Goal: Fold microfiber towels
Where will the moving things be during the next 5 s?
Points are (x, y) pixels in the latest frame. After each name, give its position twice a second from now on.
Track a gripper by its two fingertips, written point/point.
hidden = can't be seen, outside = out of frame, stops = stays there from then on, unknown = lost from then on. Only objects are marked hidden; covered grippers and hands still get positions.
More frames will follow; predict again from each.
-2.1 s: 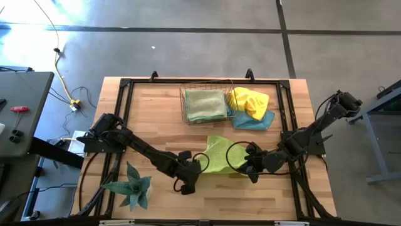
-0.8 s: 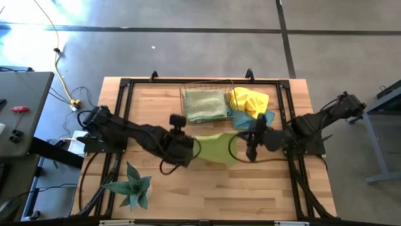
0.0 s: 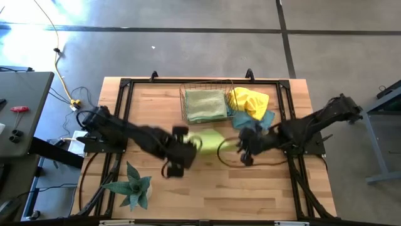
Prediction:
lime green microfiber towel: (212, 141) (209, 174) (206, 176) (206, 176) (206, 176) (205, 175) stops
robot's left gripper: (187, 153)/(187, 153) (194, 193)/(194, 193) (189, 203)/(189, 203) (183, 186)/(183, 186) (183, 179)/(183, 179) (181, 173)/(181, 177) (171, 160)/(172, 166) (183, 171)/(184, 178) (184, 180)/(185, 187) stops
robot's right gripper: (237, 145)/(237, 145) (240, 180)/(240, 180) (238, 180)/(238, 180) (230, 162)/(230, 162) (228, 158)/(228, 157) (228, 161)/(230, 156) (224, 170)/(226, 165) (222, 165)/(223, 159) (220, 155)/(221, 149) (220, 155)/(220, 153) (222, 156)/(222, 156)

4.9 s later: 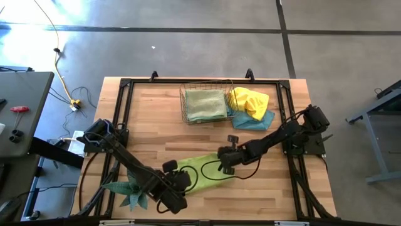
lime green microfiber towel: (203, 173) (206, 174) (209, 174) (212, 173) (214, 173) stops
robot's left gripper: (183, 180)/(185, 187) (183, 180)/(185, 187) (183, 179)/(185, 187) (185, 177)/(187, 185) (196, 177)/(198, 184) (191, 165)/(192, 172) (187, 155)/(188, 161) (199, 166)/(199, 172) (185, 151)/(185, 157) (189, 155)/(189, 162) (195, 167)/(194, 173)
robot's right gripper: (221, 155)/(221, 155) (226, 160)/(226, 160) (230, 162)/(230, 162) (237, 164)/(237, 164) (237, 162)/(237, 162) (237, 163)/(237, 163) (236, 164)/(236, 164) (235, 163)/(235, 163) (235, 164)/(235, 164) (237, 164)/(237, 164) (239, 172)/(243, 169)

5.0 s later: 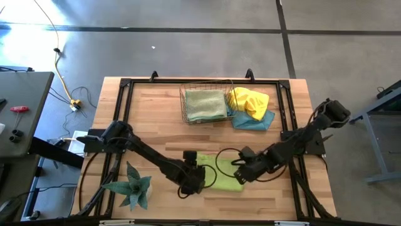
lime green microfiber towel: (216, 173) (216, 175) (216, 176) (216, 177) (218, 177) (227, 175) (227, 174) (220, 173) (217, 174) (216, 176) (214, 177)
robot's left gripper: (195, 167)/(194, 173) (195, 169)/(194, 176) (195, 174)/(194, 180) (197, 175)/(196, 181) (196, 175)/(195, 182) (196, 177)/(197, 183) (197, 175)/(198, 182) (197, 173)/(198, 180) (193, 172)/(194, 179) stops
robot's right gripper: (239, 172)/(243, 169) (237, 181)/(244, 181) (235, 175)/(243, 175) (234, 175)/(239, 174) (238, 174)/(238, 174) (254, 168)/(254, 168) (243, 169)/(243, 169) (224, 166)/(224, 166) (215, 175)/(215, 175) (212, 179)/(213, 178) (210, 185)/(214, 184)

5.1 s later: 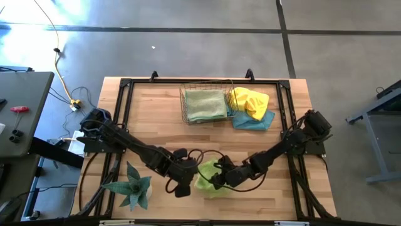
robot's left gripper: (191, 173)/(192, 180) (188, 177)/(188, 184) (188, 177)/(188, 184) (189, 177)/(189, 184) (188, 178)/(188, 185) (186, 179)/(186, 187) (194, 176)/(195, 183) (203, 165)/(205, 169) (200, 178)/(200, 184) (193, 190)/(191, 196) (197, 183)/(197, 189)
robot's right gripper: (209, 181)/(212, 180) (215, 183)/(219, 181) (217, 185)/(220, 180) (219, 209)/(220, 204) (211, 176)/(214, 171) (216, 203)/(217, 198) (216, 194)/(217, 188) (225, 193)/(225, 186) (223, 199)/(222, 192) (218, 204)/(216, 197) (220, 205)/(217, 198)

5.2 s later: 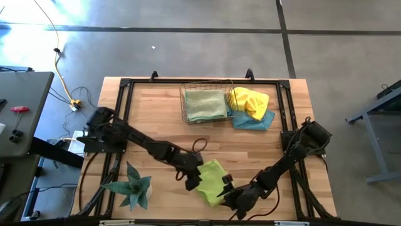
lime green microfiber towel: (212, 183) (212, 183) (212, 183) (212, 182) (213, 181) (217, 176) (218, 171) stops
robot's left gripper: (200, 175)/(201, 181) (197, 179)/(200, 183) (195, 183)/(198, 187) (196, 183)/(198, 185) (202, 186)/(202, 186) (205, 174)/(205, 174) (209, 158)/(209, 158) (204, 162)/(204, 163) (202, 162)/(202, 168) (208, 177)/(207, 184) (202, 171)/(202, 178)
robot's right gripper: (220, 205)/(217, 198) (220, 202)/(218, 195) (221, 200)/(219, 193) (221, 199)/(219, 193) (218, 195)/(217, 188) (222, 192)/(222, 185) (225, 187)/(226, 180) (223, 180)/(225, 173) (225, 175)/(227, 169) (226, 177)/(227, 171) (221, 174)/(222, 167)

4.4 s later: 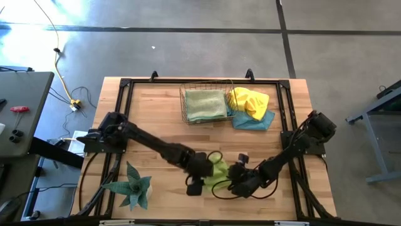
lime green microfiber towel: (217, 172) (217, 172) (216, 172) (216, 172) (215, 173) (215, 177) (214, 175) (216, 178) (215, 179) stops
robot's left gripper: (206, 177)/(205, 184) (201, 166)/(201, 173) (209, 179)/(209, 186) (208, 180)/(208, 186) (206, 185)/(206, 185) (206, 191)/(205, 196) (203, 182)/(202, 186) (205, 189)/(205, 190) (203, 190)/(203, 191) (203, 189)/(202, 196) (198, 185)/(196, 192)
robot's right gripper: (227, 177)/(228, 170) (221, 176)/(222, 169) (220, 169)/(221, 163) (220, 171)/(221, 164) (219, 170)/(220, 164) (218, 170)/(219, 163) (218, 170)/(219, 163) (218, 168)/(219, 162) (217, 172)/(218, 166) (219, 174)/(220, 168) (216, 177)/(217, 171)

